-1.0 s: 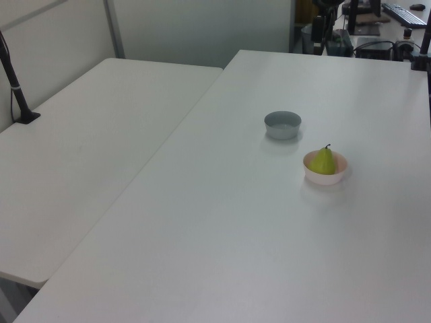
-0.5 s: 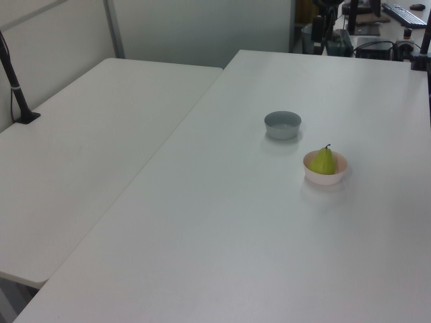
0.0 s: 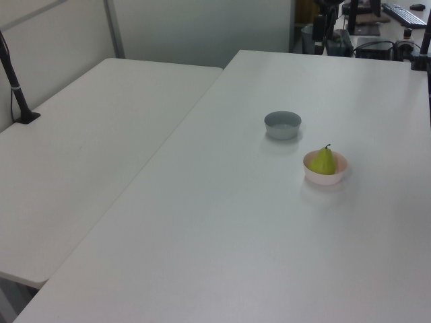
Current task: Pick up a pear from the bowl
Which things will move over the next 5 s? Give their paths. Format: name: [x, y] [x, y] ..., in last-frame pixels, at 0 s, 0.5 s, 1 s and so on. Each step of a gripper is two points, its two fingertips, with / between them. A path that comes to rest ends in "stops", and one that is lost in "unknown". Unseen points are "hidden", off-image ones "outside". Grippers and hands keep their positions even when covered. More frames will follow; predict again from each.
green pear: [323, 163] [323, 163] [323, 163] [323, 163] [323, 163] [322, 163] [322, 163] [321, 161] [324, 133] [328, 110] [335, 100]
gripper: [328, 40]/[319, 54] [343, 60]/[339, 76] [345, 103]/[345, 120] [332, 134]/[334, 152] [325, 147]/[327, 166] [324, 152]/[326, 170] [324, 158]/[326, 174] [324, 156]/[326, 172] [327, 123]/[329, 138] [331, 102]/[332, 115] [338, 94]/[338, 106]

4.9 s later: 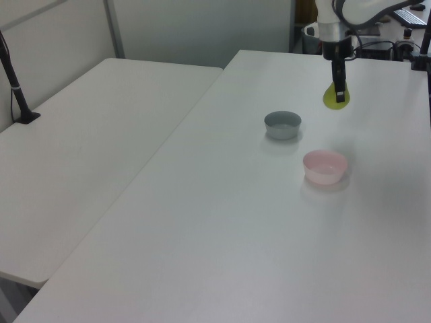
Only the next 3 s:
green pear: [337, 96] [330, 116] [327, 127] stops
gripper: [340, 90]/[341, 102] [330, 117]/[331, 129] [329, 120]/[331, 133] [327, 115]/[328, 130] [314, 82]/[312, 97] [316, 46]/[310, 61] unknown

